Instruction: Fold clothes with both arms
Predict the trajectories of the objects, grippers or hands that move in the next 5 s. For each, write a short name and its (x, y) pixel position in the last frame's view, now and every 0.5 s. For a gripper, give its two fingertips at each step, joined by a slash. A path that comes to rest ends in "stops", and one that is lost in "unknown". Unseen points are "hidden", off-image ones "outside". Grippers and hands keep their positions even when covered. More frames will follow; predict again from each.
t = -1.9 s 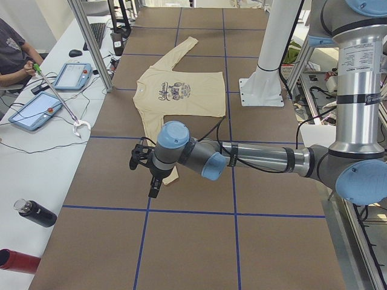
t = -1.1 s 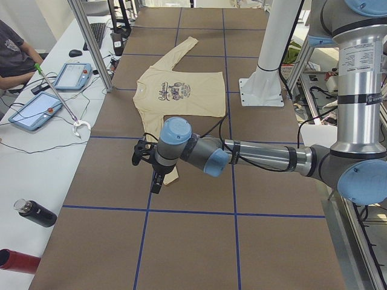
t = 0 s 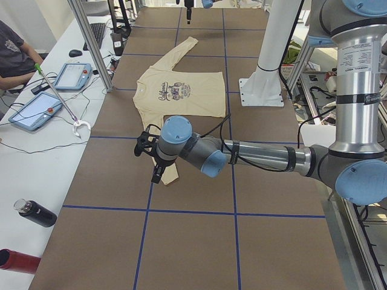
robot's right gripper: (189, 23)/(189, 19) (188, 31)/(190, 28) (189, 35)/(190, 31) (188, 36)/(190, 33) (189, 38)/(190, 34) (190, 39)/(190, 36) (189, 38)/(189, 38) (182, 36)/(182, 35) (172, 47)/(172, 47) (158, 68)/(158, 68) (151, 81)/(151, 81)

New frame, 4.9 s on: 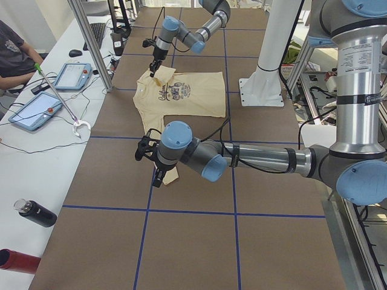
robot's left gripper: (156, 182)/(164, 163) (156, 182)/(164, 163) (155, 181)/(163, 162) (148, 184)/(156, 165) (150, 182)/(157, 167) (159, 184)/(163, 172) (162, 185)/(166, 174) (163, 185)/(167, 175) (164, 185)/(167, 177) (164, 177)/(164, 177) (157, 138)/(157, 138)
robot's right gripper: (151, 80)/(151, 79) (155, 92)/(155, 92) (152, 97)/(153, 96) (151, 90)/(158, 86) (161, 62)/(166, 58) (167, 38)/(169, 36) (169, 32)/(171, 29) stops

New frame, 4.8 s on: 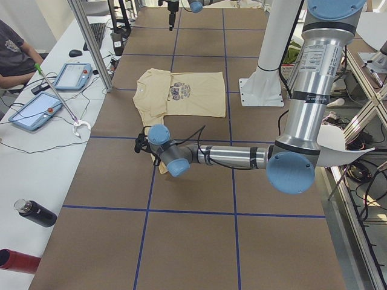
cream long-sleeve shirt: (173, 101) (174, 98) (175, 97) (176, 95) stops
robot's left gripper: (160, 157)/(160, 157) (159, 105)/(159, 105) (163, 75)/(163, 75) (161, 63)/(161, 63) (158, 62)/(158, 62) (160, 63)/(159, 61) (162, 62)/(159, 52) (167, 65)/(165, 52) (168, 74)/(168, 60) (166, 80)/(167, 65) (166, 80)/(167, 66)
robot's right gripper: (171, 31)/(172, 28) (171, 31)/(173, 27) (172, 31)/(173, 27) (172, 31)/(174, 28) (172, 32)/(174, 28) (172, 32)/(174, 28) (172, 32)/(174, 28) (175, 35)/(178, 32) (188, 54)/(194, 50) (204, 68)/(211, 66) (211, 72)/(217, 69)

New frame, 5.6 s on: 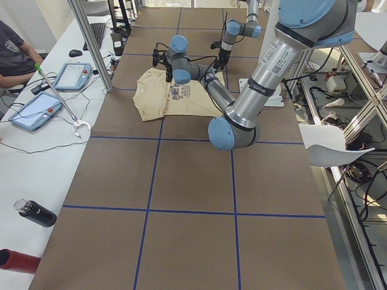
robot's left gripper: (167, 80)/(167, 66) (166, 80)/(167, 66) (166, 80)/(167, 66) (167, 82)/(167, 68) (183, 93)/(181, 79) (208, 109)/(206, 98) (215, 114)/(213, 106) (221, 115)/(219, 108) (223, 117)/(221, 110) (224, 117)/(222, 111) (223, 114)/(223, 114)

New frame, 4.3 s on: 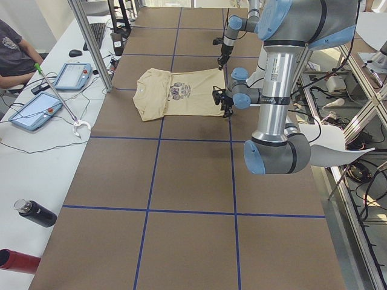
cream long-sleeve shirt: (178, 93) (178, 93) (179, 93) (181, 92) (183, 91) (182, 90) (177, 91) (171, 91) stops
robot's left gripper: (224, 117)/(221, 110) (223, 116)/(222, 112) (224, 113)/(224, 112) (228, 105)/(228, 105) (232, 97)/(232, 97) (212, 89)/(212, 89) (176, 94)/(176, 94) (161, 100)/(161, 100) (151, 107)/(151, 107) (150, 109)/(150, 109) (147, 109)/(147, 107)
robot's right gripper: (219, 70)/(219, 70) (219, 70)/(219, 70) (219, 70)/(219, 70) (221, 67)/(221, 67) (228, 62)/(228, 62) (214, 60)/(214, 59) (184, 53)/(185, 53) (168, 57)/(168, 56) (159, 63)/(159, 63) (155, 66)/(157, 65) (152, 66)/(158, 62)

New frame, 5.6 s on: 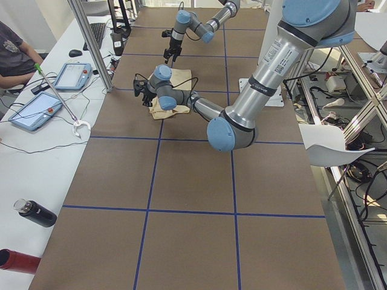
cream long-sleeve shirt: (170, 92) (170, 92) (170, 92) (170, 92) (176, 90) (189, 86) (203, 81) (209, 80) stops
robot's left gripper: (144, 105)/(143, 101) (144, 105)/(144, 101) (144, 105)/(144, 101) (144, 105)/(144, 101) (144, 105)/(143, 101) (144, 103)/(144, 99) (146, 97)/(146, 94) (157, 95)/(157, 91) (179, 96)/(178, 91) (197, 105)/(195, 99) (203, 105)/(201, 100)
robot's right gripper: (167, 64)/(174, 63) (176, 68)/(183, 68) (183, 70)/(190, 69) (185, 71)/(191, 70) (188, 71)/(189, 70) (199, 67)/(199, 66) (229, 66)/(229, 66) (239, 64)/(241, 63) (210, 58)/(218, 56) (186, 54)/(194, 52) (184, 54)/(192, 52)

